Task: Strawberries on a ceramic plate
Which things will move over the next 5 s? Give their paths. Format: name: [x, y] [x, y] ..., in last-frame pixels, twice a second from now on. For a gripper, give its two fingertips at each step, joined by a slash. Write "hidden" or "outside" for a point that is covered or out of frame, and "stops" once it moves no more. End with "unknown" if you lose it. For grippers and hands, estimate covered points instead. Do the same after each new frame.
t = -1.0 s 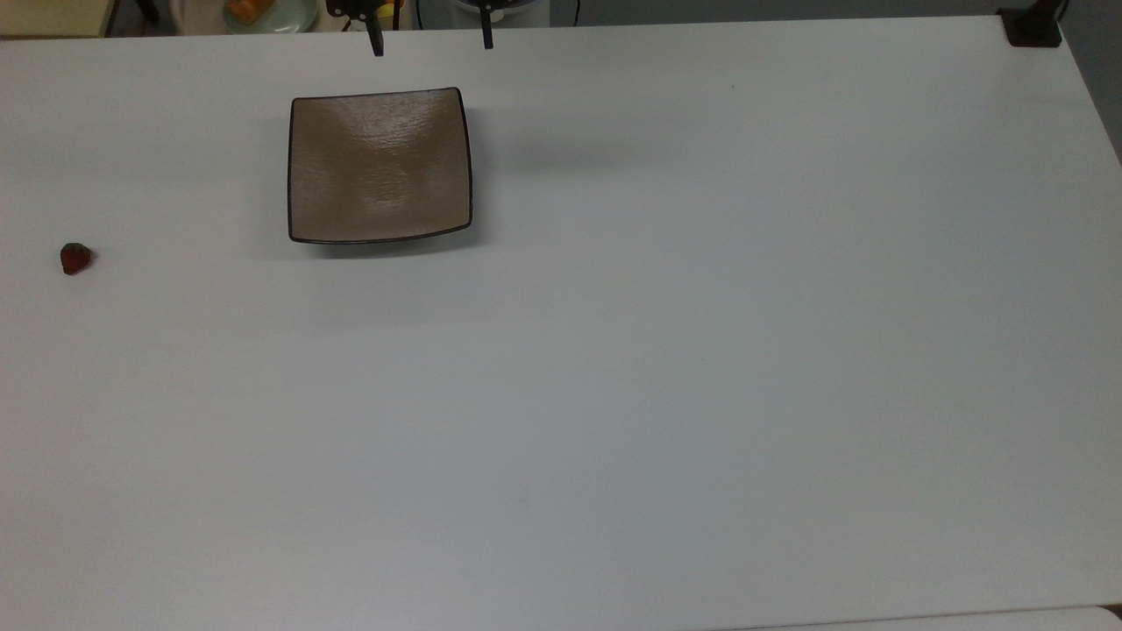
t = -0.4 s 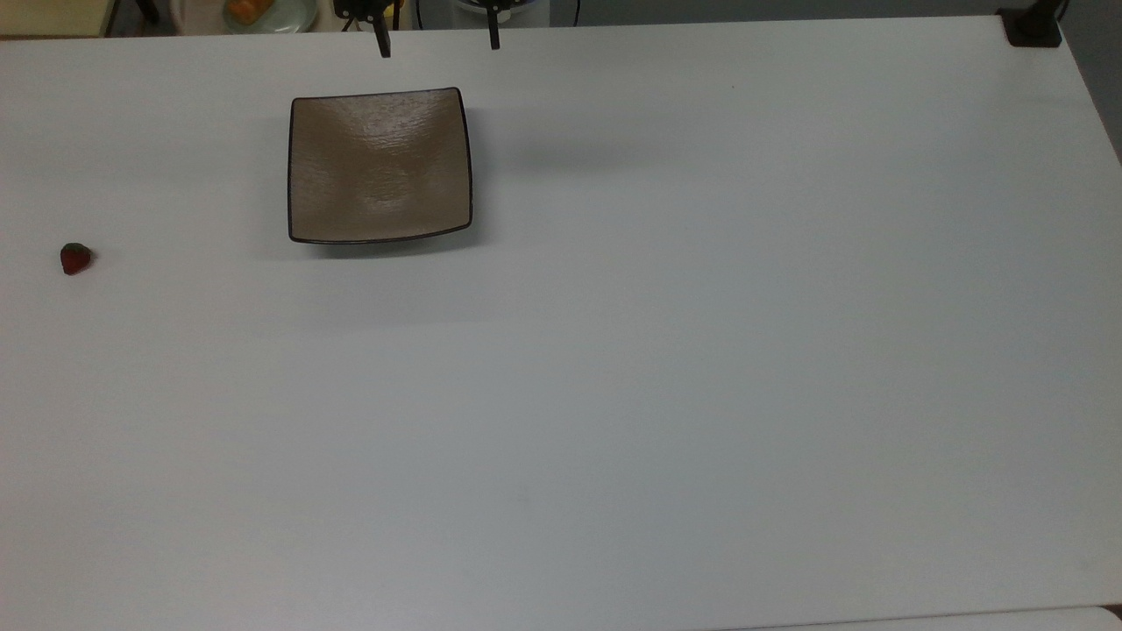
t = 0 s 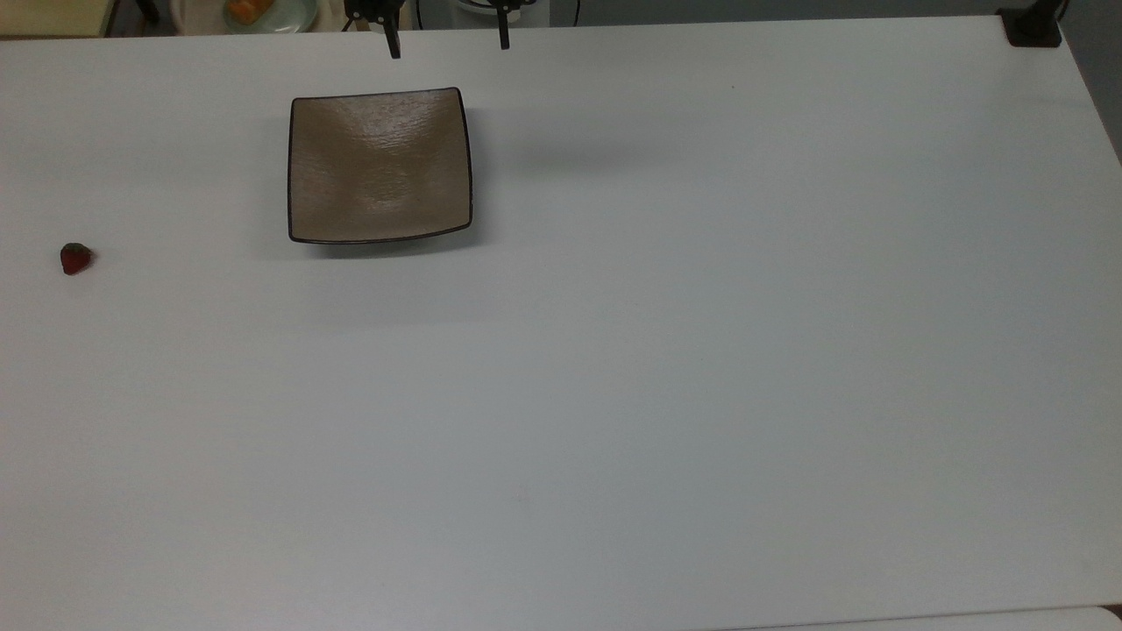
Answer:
red strawberry: [75, 258] [75, 258] [75, 258] [75, 258] [75, 258] [75, 258] [75, 258] [75, 258] [77, 258] [80, 258] [66, 234]
gripper: [400, 49]/[498, 41] [403, 51]/[501, 41] [404, 52]/[501, 43] [375, 64]/[471, 58] [208, 89]/[305, 97] [70, 149]/[162, 160] [49, 223]/[132, 234] [51, 251]/[130, 262] [51, 257]/[118, 263] [72, 262]/[99, 263] [53, 239]/[82, 240]

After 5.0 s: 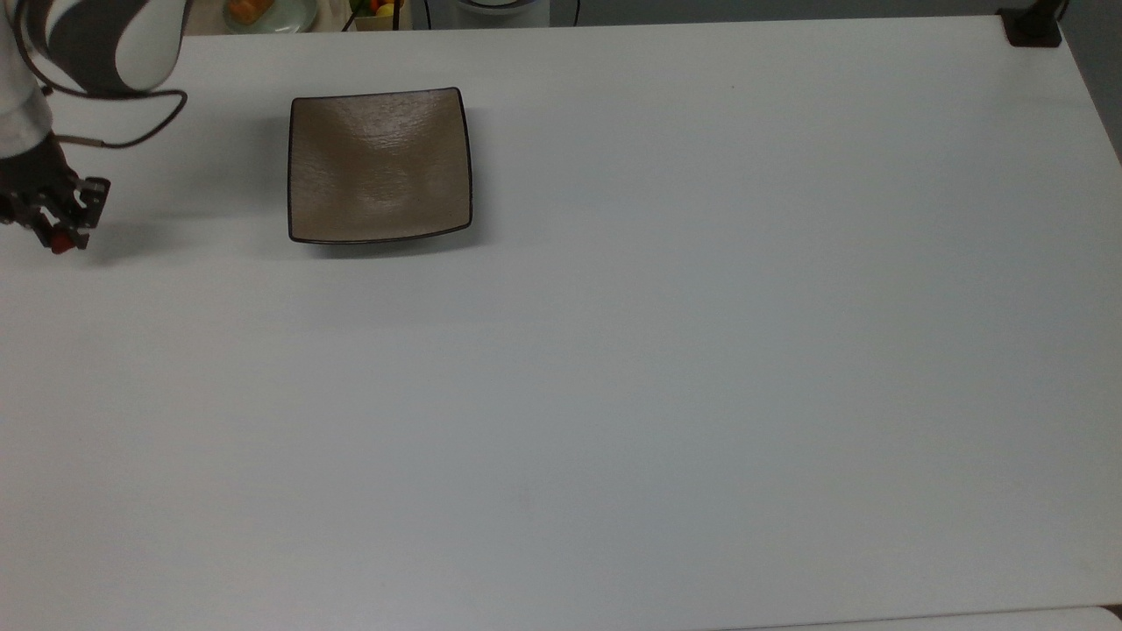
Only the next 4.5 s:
red strawberry: [63, 238] [118, 163] [244, 103] [337, 96] [361, 145] [371, 172] stops
gripper: [54, 243]/[83, 244] [109, 165]/[140, 163] [237, 106]/[267, 99] [330, 101]/[357, 96] [357, 152]/[382, 148] [360, 178]/[388, 174] [358, 158]/[436, 152] [400, 33]/[495, 30] [421, 46]/[517, 38] [414, 67]/[510, 57]

